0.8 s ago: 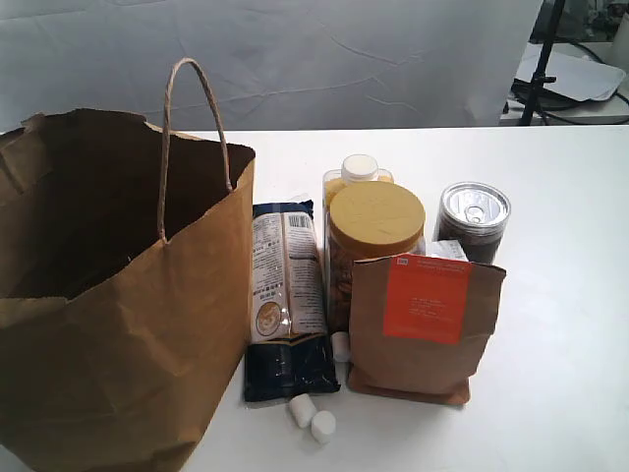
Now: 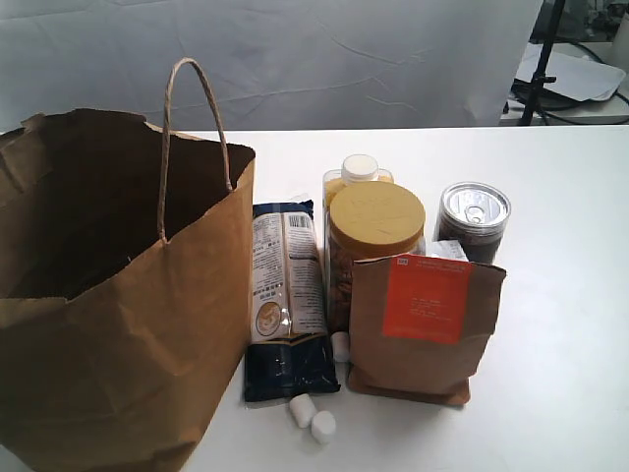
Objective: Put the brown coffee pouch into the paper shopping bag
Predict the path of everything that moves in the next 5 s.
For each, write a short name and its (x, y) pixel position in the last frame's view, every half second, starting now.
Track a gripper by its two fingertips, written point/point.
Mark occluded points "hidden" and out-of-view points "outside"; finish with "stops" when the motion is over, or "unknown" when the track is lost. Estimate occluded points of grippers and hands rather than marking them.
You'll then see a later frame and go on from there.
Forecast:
brown coffee pouch with red label: (424, 328) (424, 328) (424, 330) (427, 313) (441, 228) (467, 87) hidden (93, 5) (133, 120) (164, 254) (157, 321)
brown paper shopping bag: (118, 289) (118, 289) (118, 289) (118, 289) (118, 289) (118, 289) (118, 289) (118, 289) (138, 310) (160, 303) (146, 299)
robot's right gripper: outside (440, 218)/(476, 170) (412, 295)/(444, 245) (413, 306)/(423, 295) (424, 227)/(435, 217) outside outside outside (120, 86)/(134, 81) (116, 112)/(156, 95) (72, 57)/(135, 43)

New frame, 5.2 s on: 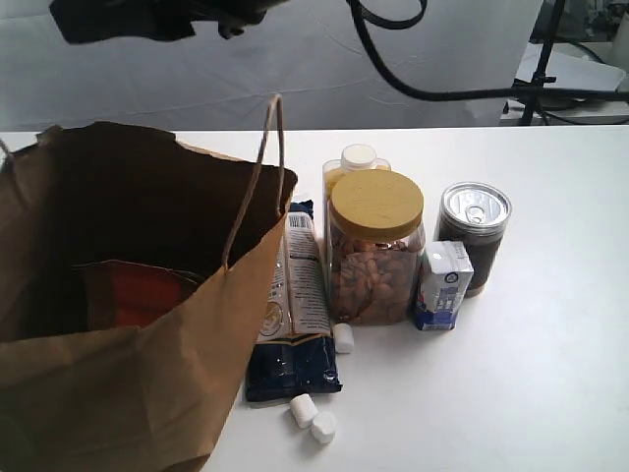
robot's right gripper: (51, 27)/(110, 15) outside (420, 42)/(420, 42) outside outside outside outside outside outside stops

